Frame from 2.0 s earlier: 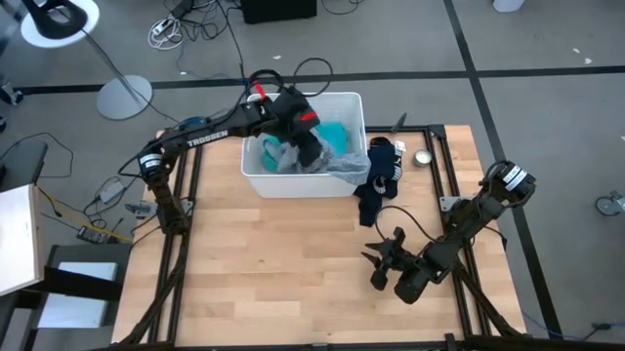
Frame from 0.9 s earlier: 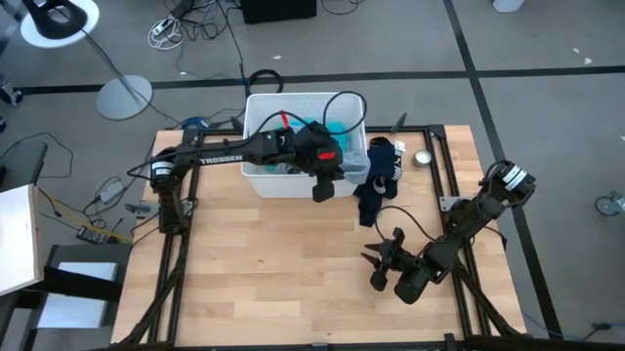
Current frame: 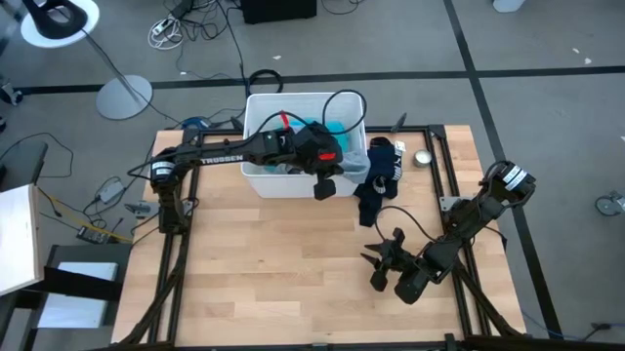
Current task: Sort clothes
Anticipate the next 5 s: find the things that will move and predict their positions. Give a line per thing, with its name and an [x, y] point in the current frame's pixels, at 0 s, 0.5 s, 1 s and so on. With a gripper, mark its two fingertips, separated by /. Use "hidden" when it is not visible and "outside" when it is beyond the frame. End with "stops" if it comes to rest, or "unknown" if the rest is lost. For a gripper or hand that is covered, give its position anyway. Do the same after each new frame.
robot's left gripper: [342, 170]/[342, 170] [341, 176]/[341, 177] [348, 161]/[348, 161] [354, 168]/[354, 168] [346, 193]/[346, 193] [306, 216]/[306, 216] [281, 231]/[281, 231] [278, 226]/[278, 226] stops
robot's right gripper: [362, 254]/[365, 247] [361, 254]/[365, 247] [362, 254]/[365, 247] [362, 254]/[365, 247] [362, 253]/[365, 246] [361, 251]/[364, 244] [362, 214]/[366, 209] [363, 188]/[363, 188] [358, 167]/[358, 167] [366, 167]/[366, 167] [360, 186]/[363, 179]

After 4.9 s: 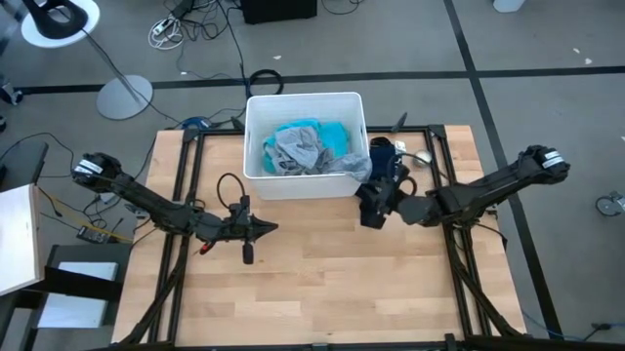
white plastic bin: [306, 145] [306, 145] [306, 145] [306, 145] [301, 145] [296, 145] stops
grey garment: [312, 155] [312, 155] [312, 155] [312, 155] [308, 155] [304, 154] [296, 153] stops
navy printed shirt: [378, 182] [378, 182] [378, 182] [378, 182] [377, 182] [376, 181] [376, 181] [376, 181] [376, 181] [376, 181] [373, 169]
robot's right gripper: [362, 186]/[365, 181] [360, 181]/[364, 174] [361, 173]/[362, 173] [374, 168]/[374, 168] [371, 178]/[371, 178] [358, 173]/[358, 173] [354, 164]/[354, 164] [371, 155]/[371, 155] [393, 175]/[394, 175] [393, 179]/[400, 174] [380, 182]/[385, 175]

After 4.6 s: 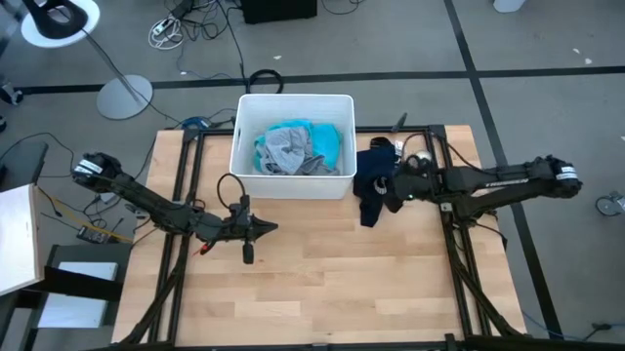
navy printed shirt: [376, 181] [373, 166] [369, 151] [366, 136] [330, 143] [293, 151] stops
robot's right gripper: [389, 182]/[396, 176] [383, 180]/[384, 178] [396, 164]/[396, 164] [379, 105]/[379, 105] [321, 79]/[321, 79] [301, 122]/[303, 120] [330, 132]/[334, 124] [385, 142]/[391, 134] [394, 168]/[401, 163] [368, 174]/[374, 170] [366, 183]/[368, 182]

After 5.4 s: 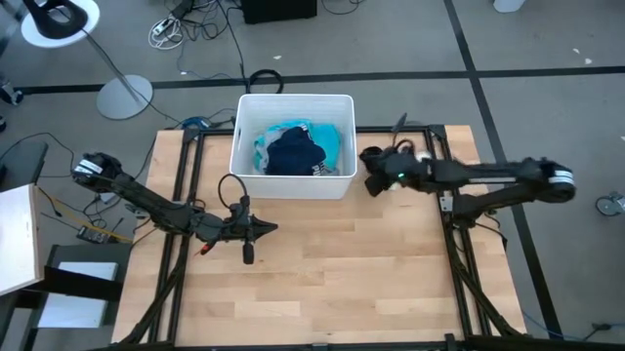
black striped sock: [372, 159] [353, 126] [331, 112] [335, 151] [337, 161] stops
black striped sock: [379, 169] [378, 169] [378, 169] [378, 169] [378, 169] [378, 169] [372, 164] [359, 153] [331, 141] [327, 157] [333, 161]
robot's right gripper: [371, 165]/[371, 164] [365, 122]/[365, 122] [331, 109]/[332, 108] [356, 122]/[362, 116] [381, 155]/[387, 150] [375, 177]/[380, 174] [375, 186]/[376, 185] [371, 143]/[371, 143] [327, 130]/[328, 130] [315, 139]/[320, 132] [365, 164]/[370, 155]

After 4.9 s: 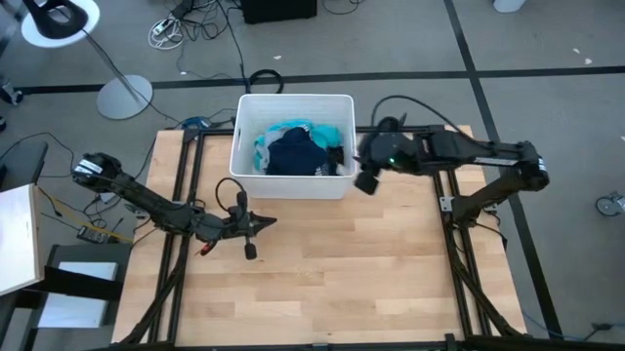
white plastic bin: [293, 146] [293, 146] [293, 146] [289, 149] [284, 152] [280, 154] stops
grey garment: [292, 153] [292, 153] [292, 153] [288, 155] [282, 158] [278, 160] stops
navy printed shirt: [296, 154] [296, 154] [296, 154] [292, 158] [285, 162] [279, 165] stops
black striped sock: [337, 161] [337, 161] [337, 161] [333, 168] [327, 176] [321, 182] [318, 185] stops
black striped sock: [333, 161] [334, 163] [334, 163] [331, 170] [324, 178] [318, 184] [315, 187] stops
robot's left gripper: [277, 220]/[277, 220] [281, 231]/[281, 231] [272, 215]/[272, 215] [263, 211]/[263, 211] [254, 206]/[254, 206] [247, 206]/[247, 206] [245, 202]/[245, 202] [249, 209]/[249, 209] [249, 211]/[249, 211] stops
robot's right gripper: [352, 156]/[356, 148] [370, 199]/[373, 190] [361, 211]/[363, 204] [363, 209]/[365, 202] [363, 207]/[365, 200] [362, 207]/[365, 200] [362, 209]/[365, 202] [362, 209]/[364, 202] [362, 211]/[364, 203] [363, 211]/[365, 204] [352, 205]/[353, 197]

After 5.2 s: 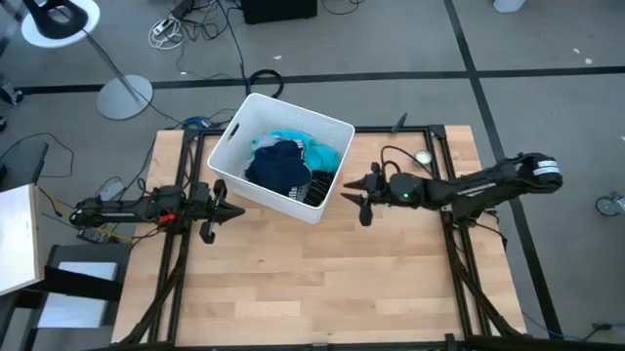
black striped sock: [321, 188] [320, 183] [320, 183] [320, 183] [320, 183] [320, 183] [320, 183] [320, 183] [322, 183] [323, 183] [331, 179]
black striped sock: [318, 189] [317, 185] [317, 185] [317, 185] [317, 185] [317, 185] [317, 185] [317, 185] [319, 185] [320, 185] [328, 181]
robot's right gripper: [342, 194]/[344, 187] [337, 168]/[341, 161] [339, 166]/[341, 160] [338, 169]/[339, 164] [343, 171]/[343, 166] [358, 160]/[358, 152] [341, 149]/[340, 141] [340, 170]/[337, 163] [338, 169]/[337, 168] stops

